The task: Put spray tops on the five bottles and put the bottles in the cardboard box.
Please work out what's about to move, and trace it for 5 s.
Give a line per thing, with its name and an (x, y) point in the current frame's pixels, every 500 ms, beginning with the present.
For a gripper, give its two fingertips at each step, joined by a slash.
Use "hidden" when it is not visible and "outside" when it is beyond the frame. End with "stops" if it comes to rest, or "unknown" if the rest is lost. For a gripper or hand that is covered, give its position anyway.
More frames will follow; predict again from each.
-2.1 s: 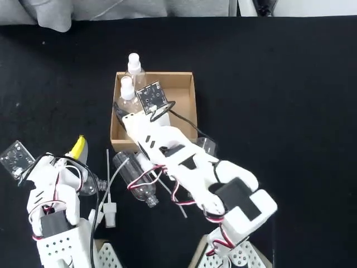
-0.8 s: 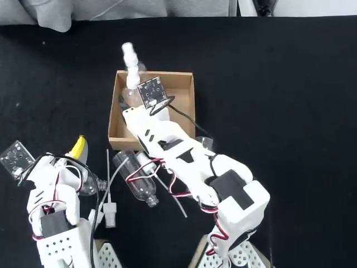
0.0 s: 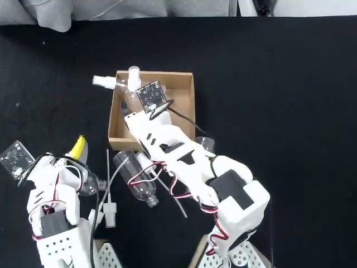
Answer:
clear bottle with white spray top: (135, 95) (134, 94) (153, 89) (165, 85) (177, 80) (179, 86) (180, 92) (181, 97) stops
right gripper: (123, 101)/(142, 95) (122, 101)/(141, 95) (141, 97)/(161, 90) (153, 90)/(173, 85) (165, 83)/(185, 80) (166, 83)/(187, 80) (168, 84)/(189, 81) (170, 84)/(191, 82) (172, 84)/(193, 82) stops

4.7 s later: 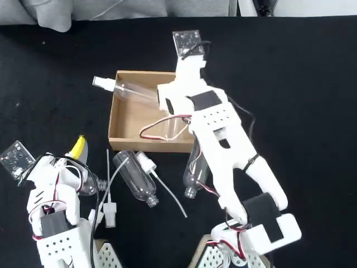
clear bottle with white spray top: (181, 98) (181, 98) (181, 98) (180, 98) (179, 99) (180, 99) (181, 99) (182, 99) (182, 102) (180, 105) (176, 106)
right gripper: (172, 87)/(194, 84) (173, 83)/(194, 80) (174, 79)/(195, 76) (177, 76)/(196, 75) (181, 74)/(198, 73) (184, 73)/(198, 72) (186, 73)/(199, 72) (187, 74)/(199, 73) (188, 77)/(199, 76) (183, 80)/(194, 78) (172, 82)/(183, 80)

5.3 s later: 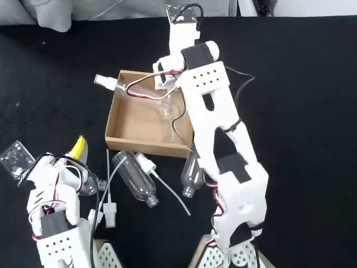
clear bottle with white spray top: (173, 107) (172, 111) (172, 116) (172, 121) (171, 124) (171, 125) (171, 125) (171, 124) (172, 122) (177, 108) (180, 92)
right gripper: (167, 84)/(179, 82) (164, 88)/(178, 85) (160, 94)/(183, 90) (162, 102)/(185, 98) (155, 107)/(182, 105) (154, 114)/(180, 111) (156, 124)/(179, 117) (157, 127)/(178, 119) (157, 126)/(178, 119) (161, 110)/(184, 104) (167, 91)/(188, 87)

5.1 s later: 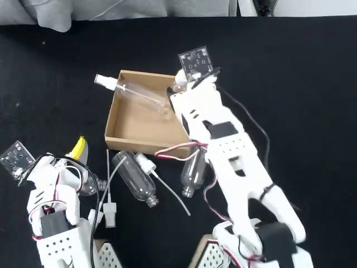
right gripper: (168, 88)/(189, 83) (165, 85)/(186, 80) (167, 83)/(187, 79) (170, 83)/(189, 79) (171, 86)/(191, 82) (176, 96)/(196, 91) (178, 108)/(197, 101) (160, 106)/(176, 96) (142, 103)/(156, 92) (127, 101)/(140, 87) (122, 101)/(134, 85)

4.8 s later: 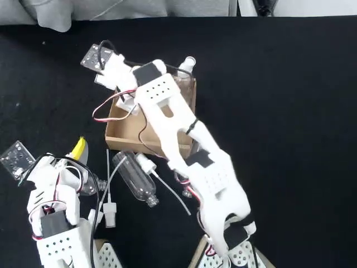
clear bottle with white spray top: (134, 93) (131, 98) (126, 93) (122, 88) (117, 83) (109, 71) (113, 79) (117, 87) (121, 95) (118, 79) (121, 73)
right gripper: (122, 99)/(135, 84) (122, 104)/(133, 88) (119, 100)/(131, 85) (116, 96)/(129, 82) (113, 92)/(128, 80) (100, 78)/(118, 66) (104, 88)/(122, 75) (109, 98)/(127, 85) (113, 108)/(131, 94) (109, 91)/(129, 78) (110, 82)/(131, 70)

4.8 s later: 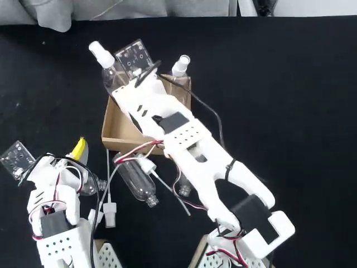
clear bottle with white spray top: (115, 78) (129, 66) (131, 73) (132, 79) (137, 78) stops
right gripper: (106, 89)/(125, 76) (117, 72)/(139, 60) (118, 76)/(139, 66) (119, 80)/(140, 72) (125, 84)/(148, 74) (131, 90)/(155, 80) (133, 94)/(157, 85) (135, 97)/(159, 88) (140, 105)/(162, 96) (150, 122)/(171, 112) (167, 152)/(185, 141)

